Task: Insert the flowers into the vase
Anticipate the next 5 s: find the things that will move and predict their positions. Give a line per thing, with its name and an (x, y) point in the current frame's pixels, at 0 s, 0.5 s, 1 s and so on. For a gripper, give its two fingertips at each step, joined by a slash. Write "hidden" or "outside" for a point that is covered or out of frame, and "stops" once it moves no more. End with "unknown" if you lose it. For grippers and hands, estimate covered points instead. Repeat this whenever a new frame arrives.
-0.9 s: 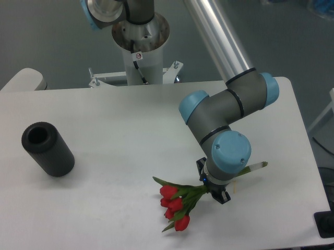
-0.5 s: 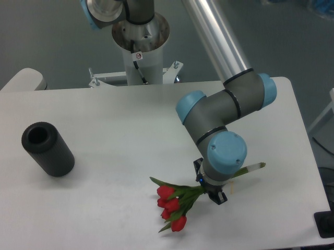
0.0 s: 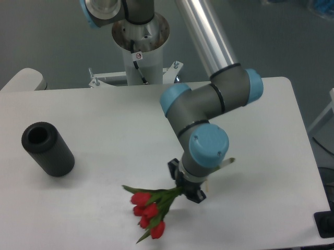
red tulip bouquet: (163, 203) (108, 194) (54, 185) (25, 164) (15, 135) (6, 112) (4, 110) (6, 111) (10, 112) (13, 116) (17, 118)
gripper: (179, 190)/(179, 190) (136, 189)/(136, 189) (85, 178)/(85, 178) (37, 162)/(37, 162) (9, 131)/(9, 131) outside outside outside (10, 126)/(10, 117) (16, 132)/(15, 116) (21, 137)/(20, 110)

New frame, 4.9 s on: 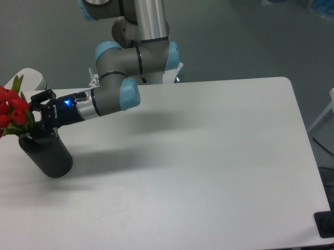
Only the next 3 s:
red tulip bouquet: (17, 117) (17, 121) stops
gripper: (19, 136)/(19, 112) (26, 139)/(25, 110) (49, 143)/(43, 115) (95, 158)/(80, 129) (149, 189)/(130, 163) (201, 206)/(175, 184) (218, 202)/(195, 181)

